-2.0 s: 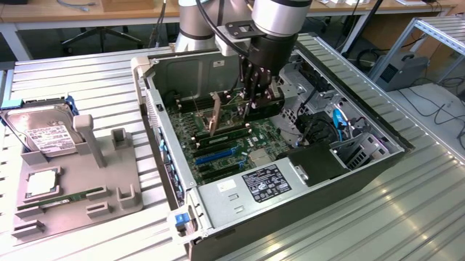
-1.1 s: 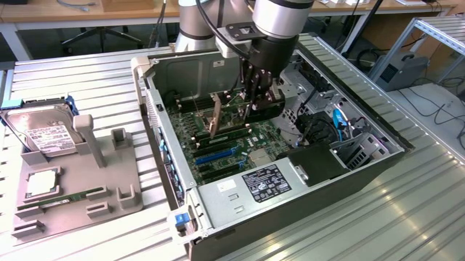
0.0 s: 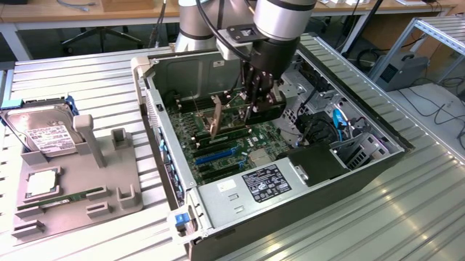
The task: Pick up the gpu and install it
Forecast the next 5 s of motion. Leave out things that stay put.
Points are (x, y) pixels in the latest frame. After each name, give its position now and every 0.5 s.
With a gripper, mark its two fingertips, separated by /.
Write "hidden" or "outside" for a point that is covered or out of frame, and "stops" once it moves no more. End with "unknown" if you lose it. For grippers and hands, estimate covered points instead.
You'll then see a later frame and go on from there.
graphics card with metal bracket: (249, 115) (250, 116) (250, 118) (251, 120) (249, 122) (247, 124) (245, 125) stops
gripper: (249, 109)/(253, 115) (249, 110)/(253, 116) (250, 111)/(254, 117) (251, 113)/(255, 119) (250, 117)/(254, 124) (246, 118)/(250, 125) (245, 118)/(249, 125) stops

